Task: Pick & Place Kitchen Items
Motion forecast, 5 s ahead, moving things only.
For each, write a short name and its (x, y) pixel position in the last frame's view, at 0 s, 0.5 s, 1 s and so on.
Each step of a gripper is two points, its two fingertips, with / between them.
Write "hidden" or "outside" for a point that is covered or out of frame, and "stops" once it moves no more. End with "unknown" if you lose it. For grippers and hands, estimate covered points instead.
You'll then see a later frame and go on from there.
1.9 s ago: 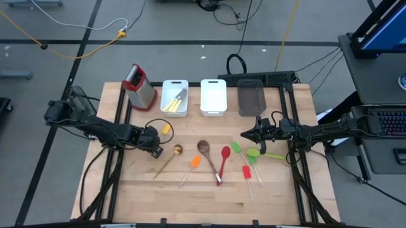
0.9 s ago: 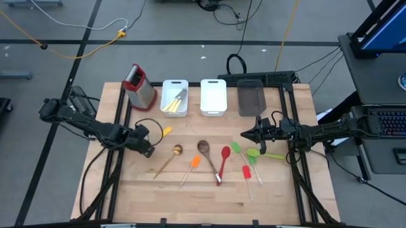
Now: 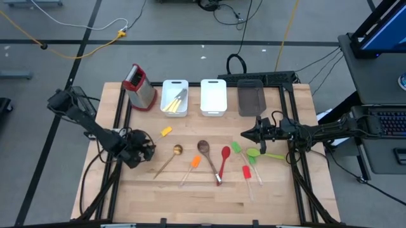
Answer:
robot's left gripper: (150, 141)/(155, 146) (154, 141)/(156, 144) (157, 142)/(157, 142) (158, 142)/(158, 142) (156, 140)/(159, 142) (159, 136)/(164, 143) (164, 129)/(169, 137) (164, 129)/(170, 136) (165, 129)/(171, 136) (165, 131)/(171, 141) (164, 131)/(170, 140)

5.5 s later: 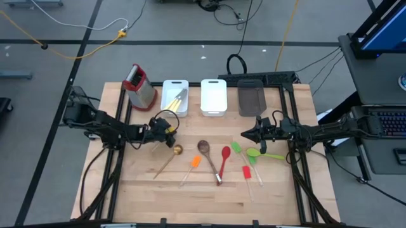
yellow silicone brush with clear handle: (163, 139) (163, 138) (163, 137) (162, 137) (162, 138) (176, 129) (198, 125) (216, 122) (220, 119) (222, 117) (221, 122)
robot's left gripper: (167, 132)/(173, 137) (167, 133)/(170, 136) (168, 134)/(169, 135) (169, 136)/(169, 136) (178, 127)/(178, 128) (189, 113)/(189, 114) (215, 106)/(215, 106) (236, 101)/(236, 101) (238, 95)/(238, 96) (238, 97)/(239, 97) (240, 106)/(240, 107)
robot's right gripper: (240, 133)/(240, 133) (240, 133)/(240, 133) (240, 133)/(240, 133) (240, 133)/(240, 133) (240, 133)/(240, 133) (241, 131)/(241, 131) (249, 121)/(249, 121) (240, 122)/(237, 117) (230, 120)/(228, 110) (223, 117)/(222, 108) (224, 119)/(221, 110)

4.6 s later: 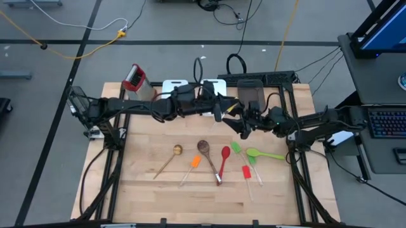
yellow silicone brush with clear handle: (223, 117) (221, 123) (221, 122) (223, 124) (224, 125) (224, 125) (226, 122) (236, 110) (245, 99) (254, 89) (251, 87)
robot's left gripper: (239, 99)/(239, 99) (240, 108)/(240, 108) (240, 108)/(240, 108) (242, 113)/(242, 113) (242, 113)/(242, 113) (242, 114)/(242, 114) (242, 114)/(242, 116) (237, 102)/(238, 108) (216, 92)/(220, 97) (214, 94)/(218, 100) (215, 96)/(219, 103)
robot's right gripper: (223, 117)/(222, 108) (224, 119)/(222, 109) (225, 117)/(223, 108) (225, 118)/(222, 110) (223, 118)/(222, 113) (221, 117)/(221, 117) (221, 116)/(221, 116) (219, 114)/(219, 114) (229, 102)/(229, 102) (253, 87)/(253, 87) (249, 87)/(249, 87)

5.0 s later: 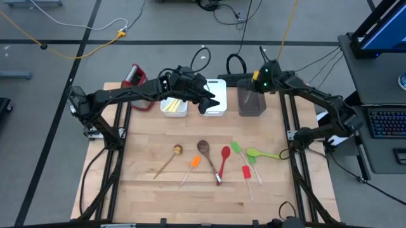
yellow silicone brush with clear handle: (251, 87) (252, 94) (250, 98) (249, 99) (249, 98) (248, 103) stops
robot's left gripper: (215, 96)/(219, 103) (215, 97)/(219, 104) (215, 97)/(219, 104) (215, 97)/(219, 104) (215, 97)/(219, 104) (215, 97)/(219, 104) (217, 102)/(220, 110) (219, 110)/(222, 119) (213, 117)/(213, 127) (185, 121)/(184, 132) (165, 124)/(162, 134)
robot's right gripper: (249, 87)/(249, 87) (252, 92)/(252, 92) (249, 95)/(249, 95) (247, 98)/(247, 98) (248, 96)/(249, 97) (250, 94)/(251, 96) (249, 87)/(250, 87) (247, 93)/(247, 93) (245, 111)/(245, 111) (241, 129)/(241, 129) (238, 149)/(238, 149)

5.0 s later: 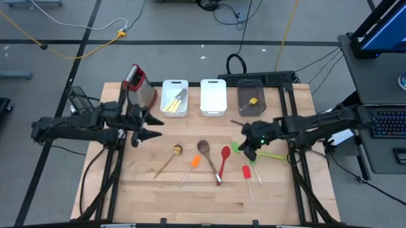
robot's right gripper: (238, 149)/(238, 149) (245, 162)/(245, 162) (245, 159)/(245, 159) (242, 154)/(242, 154) (242, 154)/(242, 153) (240, 156)/(245, 152) (239, 157)/(243, 151) (237, 155)/(242, 149) (240, 157)/(244, 151) (244, 154)/(248, 150) (244, 150)/(247, 147)

